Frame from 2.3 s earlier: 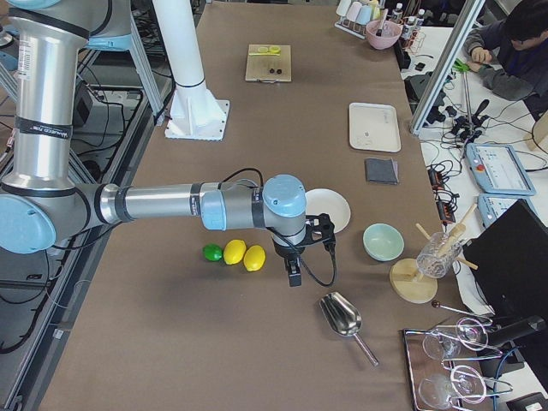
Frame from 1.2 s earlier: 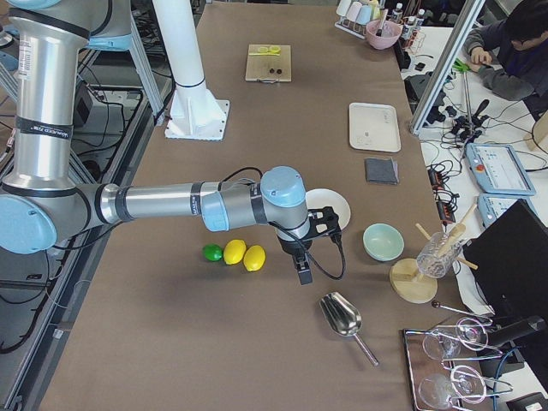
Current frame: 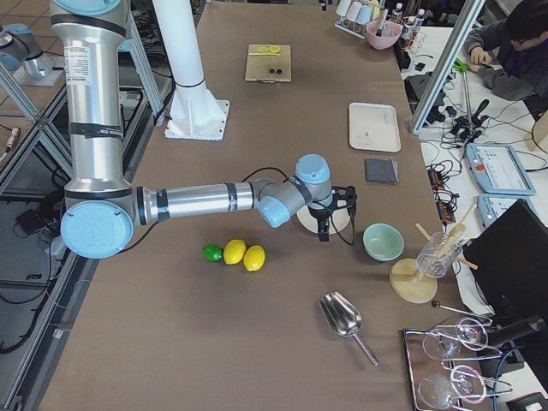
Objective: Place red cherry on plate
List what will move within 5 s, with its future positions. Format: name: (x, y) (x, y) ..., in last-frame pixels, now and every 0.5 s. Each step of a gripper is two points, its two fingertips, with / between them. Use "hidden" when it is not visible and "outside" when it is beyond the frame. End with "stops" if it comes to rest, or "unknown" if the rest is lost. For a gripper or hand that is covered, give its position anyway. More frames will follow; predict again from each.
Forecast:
round white plate: (324, 212) (324, 211) (324, 211) (326, 195) (331, 165) (319, 144) (305, 124) (301, 117) stops
robot's left gripper: (330, 6)/(325, 12) (330, 8)/(324, 13) (329, 8)/(324, 13) (329, 8)/(323, 13) (329, 8)/(324, 13) (329, 8)/(324, 14) (329, 11)/(323, 16) (322, 23)/(318, 27) (297, 41)/(294, 45) (280, 60)/(277, 65) (276, 68)/(274, 71)
robot's right gripper: (325, 215)/(326, 238) (325, 221)/(323, 241) (321, 226)/(319, 240) (322, 227)/(322, 228) (327, 185)/(326, 186) (315, 146)/(315, 147) (297, 130)/(297, 131) (302, 124)/(300, 132) (329, 130)/(327, 149) (341, 158)/(341, 179) (341, 171)/(343, 194)

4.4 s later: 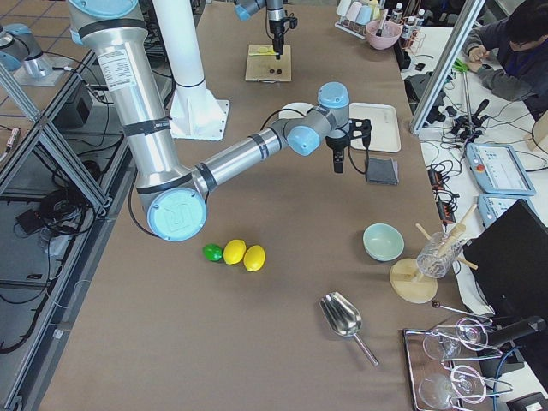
pair of dark red cherries: (276, 71) (276, 71) (276, 71) (276, 70) (286, 82) (296, 94) (302, 105) (305, 114) stops
robot's left gripper: (282, 57)/(279, 62) (277, 68)/(274, 71) (275, 69)/(274, 71) (275, 69)/(275, 69) (278, 72)/(278, 72) (292, 90)/(292, 90) (305, 106)/(305, 106) (306, 110)/(306, 112) (313, 85)/(313, 93) (331, 25)/(328, 35) outside/(320, 1)
robot's right gripper: (341, 152)/(340, 173) (341, 170)/(343, 193) (341, 172)/(343, 194) (341, 173)/(342, 195) (340, 179)/(341, 202) (333, 199)/(334, 223) (312, 224)/(314, 251) (290, 249)/(290, 277) (284, 258)/(283, 287) (284, 259)/(281, 288) (284, 250)/(283, 279)

